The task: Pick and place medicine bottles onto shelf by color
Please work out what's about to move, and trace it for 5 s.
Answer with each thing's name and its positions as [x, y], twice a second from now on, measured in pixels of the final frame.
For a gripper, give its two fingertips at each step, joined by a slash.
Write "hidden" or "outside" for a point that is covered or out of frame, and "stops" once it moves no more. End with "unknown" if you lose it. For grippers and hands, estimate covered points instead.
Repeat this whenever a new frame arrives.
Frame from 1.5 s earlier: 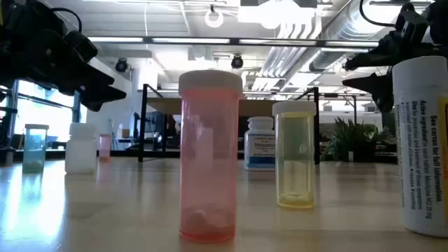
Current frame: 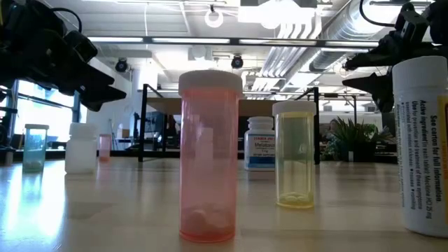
robot's right gripper: [345, 67]/[342, 83] [345, 67]/[342, 83] [345, 67]/[342, 83] [345, 67]/[342, 83] [345, 67]/[342, 83] [344, 68]/[342, 85] [347, 63]/[341, 87] [348, 27]/[342, 48] [322, 34]/[323, 54] [294, 41]/[298, 58] [261, 87]/[270, 100]

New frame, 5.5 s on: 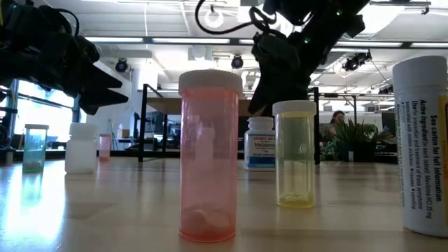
white melatonin bottle: [260, 143] [262, 143] [260, 133] [261, 106] [262, 79] [266, 80] [272, 87] [276, 92] stops
robot's left gripper: [128, 100]/[123, 87] [128, 100]/[123, 87] [128, 101]/[123, 87] [128, 101]/[124, 87] [128, 102]/[124, 86] [128, 102]/[125, 86] [127, 103]/[125, 85] [127, 103]/[126, 84] [127, 97]/[123, 74] [125, 50]/[106, 24] [122, 65]/[97, 43]
robot's right gripper: [252, 113]/[261, 122] [256, 125]/[263, 129] [254, 110]/[261, 116] [235, 51]/[242, 59] [252, 56]/[259, 60] [269, 72]/[274, 75] [269, 84]/[275, 86] [269, 83]/[277, 87] [268, 59]/[276, 65] [268, 41]/[277, 47] [268, 41]/[277, 48]

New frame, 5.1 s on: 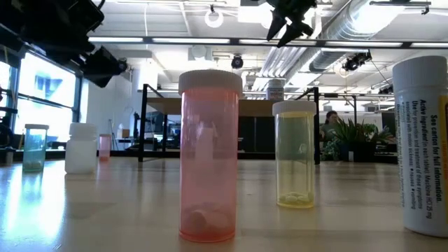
plain white bottle: [81, 148] [81, 148] [81, 148] [83, 148] [85, 148] [115, 122] [166, 69] hidden hidden hidden hidden
robot's left gripper: [120, 72]/[94, 51] [110, 102]/[79, 89] [105, 130]/[72, 124] [106, 143]/[75, 139] [105, 140]/[87, 138] [133, 115]/[121, 110] [182, 59]/[183, 55] [184, 70]/[188, 68] [188, 90]/[193, 88] [185, 91]/[191, 90] [184, 87]/[192, 85]
robot's right gripper: [268, 41]/[277, 48] [268, 41]/[277, 48] [268, 41]/[277, 48] [268, 41]/[277, 48] [268, 41]/[277, 48] [267, 41]/[277, 47] [266, 39]/[275, 47] [264, 37]/[273, 44] [266, 36]/[275, 43] [282, 15]/[291, 26] [303, 12]/[314, 23]

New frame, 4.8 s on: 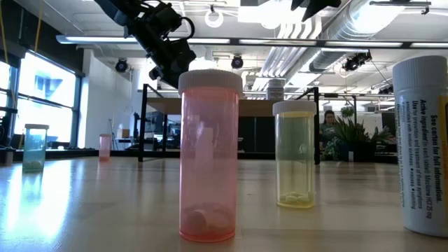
teal pill vial: hidden hidden hidden hidden hidden hidden hidden [318, 64] [294, 52] [292, 73] [292, 84]
robot's left gripper: [185, 91]/[192, 89] [183, 74]/[190, 71] [183, 53]/[188, 47] [190, 42]/[193, 32] [191, 38]/[193, 27] [192, 37]/[194, 27] [192, 37]/[193, 27] [187, 44]/[190, 35] [173, 55]/[179, 46] stops
robot's right gripper: [293, 12]/[302, 22] [320, 24]/[335, 35] [355, 58]/[377, 66] [389, 103]/[415, 108] [393, 136]/[420, 140] [398, 141]/[412, 143] [383, 119]/[394, 123] [311, 54]/[319, 60] [290, 42]/[294, 46] [288, 72]/[291, 75] [287, 82]/[290, 84]

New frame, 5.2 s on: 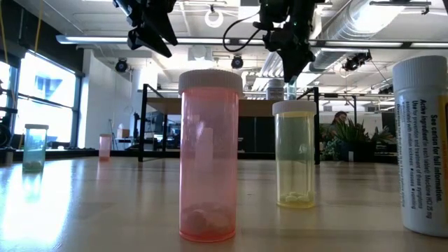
robot's left gripper: [171, 56]/[176, 46] [162, 59]/[165, 49] [129, 64]/[129, 54] [64, 49]/[58, 28] outside outside outside outside outside outside [129, 48]/[129, 32]
robot's right gripper: [287, 82]/[290, 84] [287, 82]/[292, 85] [279, 70]/[285, 73] [269, 42]/[274, 47] [273, 27]/[279, 33] [281, 27]/[287, 34] stops

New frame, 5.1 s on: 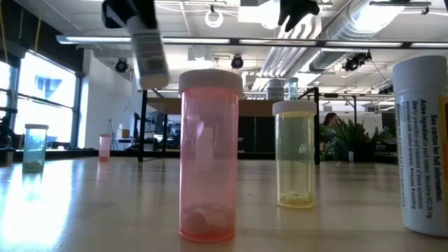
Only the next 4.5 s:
white bottle with blue label: [148, 53] [175, 65] [180, 69] [178, 70] [169, 76] [173, 81] [174, 83] stops
robot's left gripper: [149, 45]/[154, 31] [174, 58]/[186, 52] [172, 70]/[184, 65] [169, 72]/[181, 67] [162, 68]/[174, 64] [168, 77]/[180, 74] [166, 78]/[182, 74] [170, 79]/[185, 73] [174, 71]/[188, 65] [180, 44]/[189, 35]
robot's right gripper: [280, 26]/[286, 32] [280, 27]/[287, 33] [282, 30]/[288, 34] [286, 37]/[293, 39] [288, 39]/[295, 42] [288, 39]/[295, 42] [288, 39]/[295, 42] [288, 39]/[295, 42] [282, 35]/[290, 40] [275, 22]/[282, 31]

